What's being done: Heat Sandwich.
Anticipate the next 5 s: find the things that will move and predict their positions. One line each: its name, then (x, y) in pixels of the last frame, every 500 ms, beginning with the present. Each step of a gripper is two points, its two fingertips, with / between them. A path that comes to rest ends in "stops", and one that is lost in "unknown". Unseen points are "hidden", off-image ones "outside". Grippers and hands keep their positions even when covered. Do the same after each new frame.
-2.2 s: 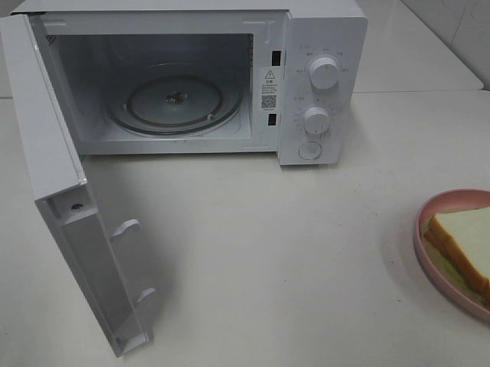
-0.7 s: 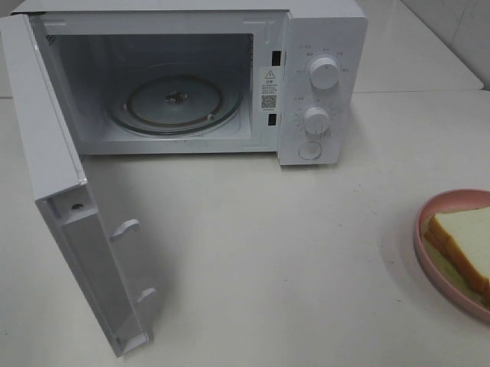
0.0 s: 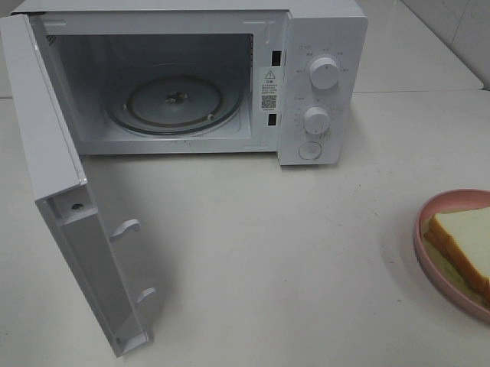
white microwave door: (67, 170) (67, 170) (67, 170) (67, 170) (67, 170) (67, 170) (67, 170) (103, 154) (135, 125) (150, 102) (152, 97)
black robot gripper: outside outside outside outside outside outside (8, 132)/(13, 181) (58, 137)/(59, 188) (112, 128)/(119, 177) (154, 112)/(172, 155) (175, 89)/(198, 125)

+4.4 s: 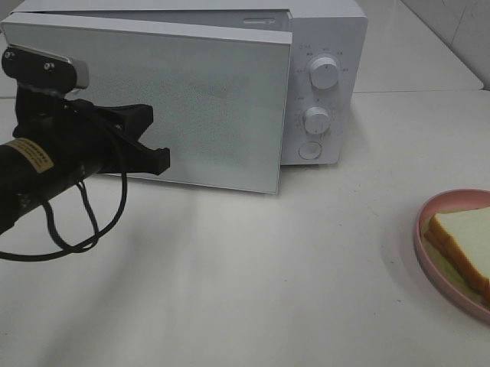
white microwave door: (150, 103) (151, 98) (152, 94) (153, 92) stops
black robot gripper: (152, 115)/(168, 159) (172, 92)/(194, 129) (193, 77)/(219, 108) (217, 73)/(243, 105) (206, 69)/(232, 100) (177, 134)/(200, 148) (152, 183)/(167, 208) (91, 195)/(99, 232) outside outside outside

